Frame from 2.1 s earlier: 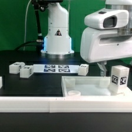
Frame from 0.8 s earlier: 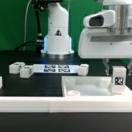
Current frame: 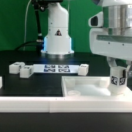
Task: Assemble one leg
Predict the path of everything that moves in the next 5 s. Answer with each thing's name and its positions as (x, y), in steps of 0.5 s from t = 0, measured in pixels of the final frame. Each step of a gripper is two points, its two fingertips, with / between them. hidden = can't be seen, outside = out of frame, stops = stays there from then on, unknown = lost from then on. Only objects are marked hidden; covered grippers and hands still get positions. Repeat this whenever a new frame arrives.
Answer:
gripper: (117, 74)/(126, 76) (112, 73)/(130, 78) (110, 73)/outside (108, 75)/outside (106, 77)/(130, 75) (112, 76)/(124, 75) (112, 76)/(124, 76) (111, 76)/(123, 77) (111, 75)/(120, 77) (112, 75)/(119, 78) (106, 75)/(127, 79)

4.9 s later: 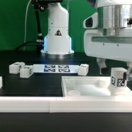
gripper: (107, 75)/(126, 79) (106, 75)/(131, 77) (108, 75)/outside (110, 76)/(131, 75) (115, 76)/(127, 76) (113, 74)/(125, 76) (114, 75)/(123, 77) (118, 74)/(122, 77) (117, 73)/(123, 79) (112, 74)/(129, 80) (108, 75)/(131, 80)

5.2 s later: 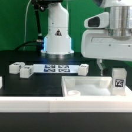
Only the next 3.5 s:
gripper: (108, 76)/outside (107, 76)/outside (114, 77)/(126, 78) (114, 77)/(126, 78) (114, 76)/(125, 78) (117, 76)/(124, 79) (119, 76)/(121, 79) (119, 75)/(122, 80)

